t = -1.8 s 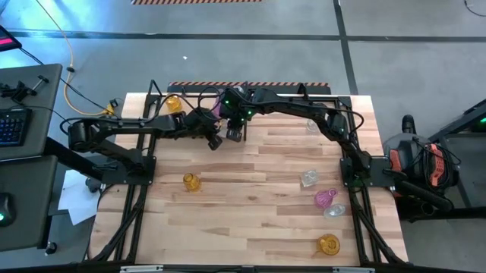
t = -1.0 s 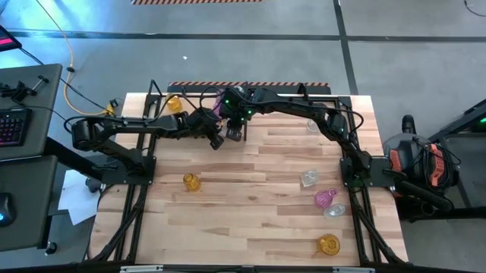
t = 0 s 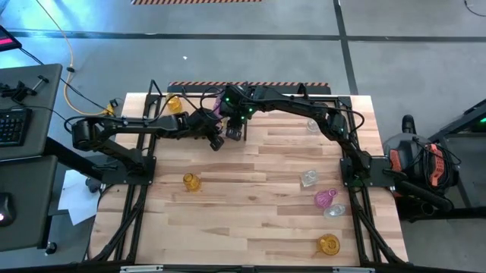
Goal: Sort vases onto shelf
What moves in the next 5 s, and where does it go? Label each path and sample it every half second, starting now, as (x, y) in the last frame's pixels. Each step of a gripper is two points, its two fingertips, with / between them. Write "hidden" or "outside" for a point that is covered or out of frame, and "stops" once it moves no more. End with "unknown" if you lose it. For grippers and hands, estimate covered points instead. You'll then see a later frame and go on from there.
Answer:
clear glass vase: (226, 124) (226, 124) (232, 170) (231, 174) (232, 174) hidden hidden hidden hidden hidden hidden
robot's left gripper: (220, 128)/(222, 131) (221, 129)/(223, 131) (220, 131)/(222, 134) (204, 132)/(206, 136) (178, 134)/(180, 137) (171, 136)/(172, 140) stops
robot's right gripper: (227, 130)/(228, 126) (228, 129)/(229, 125) (230, 131)/(231, 127) (229, 153)/(231, 149) (216, 168)/(220, 165) (216, 179)/(221, 178) (216, 190)/(227, 188) (216, 192)/(231, 190) (220, 183)/(234, 181) (223, 179)/(237, 177) (225, 180)/(237, 179)

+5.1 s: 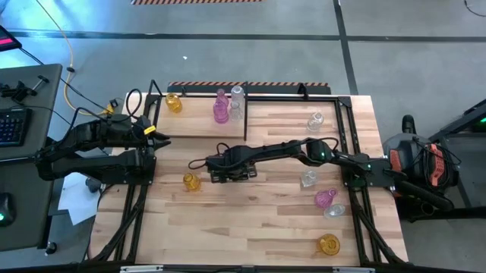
clear glass vase: hidden hidden (228, 163) (219, 141) (221, 138) (223, 135) (226, 140) (244, 157) (263, 186) (273, 199) (276, 203)
robot's left gripper: (170, 138)/(171, 142) (170, 138)/(171, 142) (173, 139)/(174, 143) (191, 124)/(192, 128) (210, 121)/(212, 125) (208, 121)/(210, 125) (215, 131)/(215, 136) (202, 133)/(202, 138) (187, 131)/(187, 136) stops
robot's right gripper: (226, 180)/(237, 179) (226, 186)/(234, 184) (231, 184)/(238, 180) (223, 153)/(229, 151) (226, 147)/(231, 145) (231, 148)/(236, 144) (232, 153)/(237, 150) (248, 177)/(254, 173) (262, 205)/(269, 200) (273, 213)/(281, 208) (278, 216)/(286, 212)

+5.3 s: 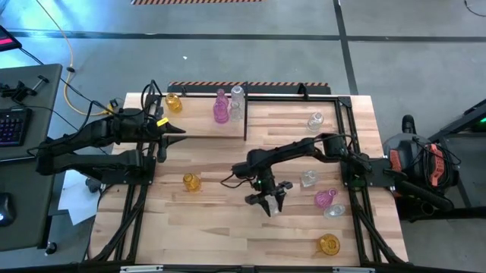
clear glass vase: (273, 205) (263, 196) (257, 196) (252, 196) hidden hidden hidden hidden (257, 190) (257, 190) (251, 188)
robot's right gripper: (270, 216)/(280, 212) (261, 205)/(270, 201) (246, 184)/(255, 179) (236, 182)/(242, 173) (241, 200)/(247, 190) (246, 203)/(252, 194) (245, 201)/(251, 192) (252, 189)/(260, 180) (271, 202)/(278, 198) (277, 200)/(277, 200) (259, 184)/(259, 184)

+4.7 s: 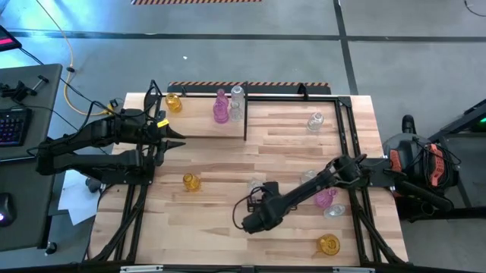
clear glass vase: (257, 190) hidden (226, 164) (226, 165) (224, 166) (224, 166) (224, 166) (224, 166) (228, 163) (229, 159) (229, 142)
robot's left gripper: (185, 138)/(185, 143) (186, 138)/(186, 143) (186, 140)/(185, 145) (195, 151)/(194, 156) (206, 160)/(203, 164) (223, 157)/(220, 163) (223, 158)/(218, 168) (223, 165)/(218, 174) (225, 163)/(221, 172) (223, 159)/(222, 161) (225, 143)/(224, 145)
robot's right gripper: (270, 196)/(270, 196) (251, 174)/(251, 174) (232, 154)/(232, 154) (236, 149)/(236, 149) (267, 150)/(267, 150) (275, 150)/(275, 150) stops

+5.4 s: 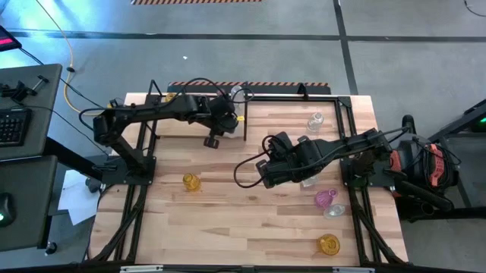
robot's left gripper: (228, 128)/(227, 130) (229, 127)/(229, 129) (232, 122)/(231, 125) (232, 123)/(231, 125) (232, 125)/(232, 127) (234, 122)/(233, 128) (235, 119)/(234, 125) (235, 118)/(234, 124) (230, 111)/(230, 117) (193, 111)/(194, 117) (164, 127)/(165, 133)
robot's right gripper: (274, 150)/(274, 150) (274, 149)/(274, 149) (274, 149)/(274, 149) (274, 147)/(274, 147) (274, 147)/(274, 147) (274, 147)/(274, 147) (273, 147)/(273, 147) (273, 147)/(273, 147) (271, 147)/(271, 147) (257, 150)/(258, 149) (226, 166)/(227, 165)

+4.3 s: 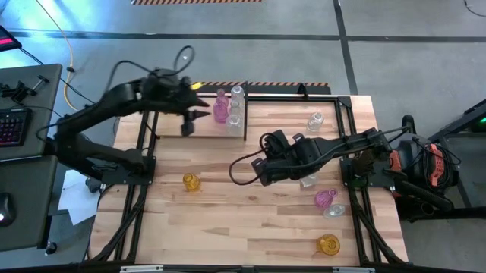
robot's left gripper: (209, 106)/(210, 113) (173, 119)/(174, 126) (169, 134)/(170, 139) (177, 131)/(178, 135) stops
robot's right gripper: (268, 148)/(268, 147) (239, 158)/(240, 157) (232, 165)/(233, 164) (273, 175)/(274, 174) (289, 195)/(290, 194) (312, 221)/(312, 221) (337, 195)/(337, 195) (341, 195)/(341, 195) (331, 194)/(341, 190) (321, 198)/(332, 194) (324, 197)/(334, 193)

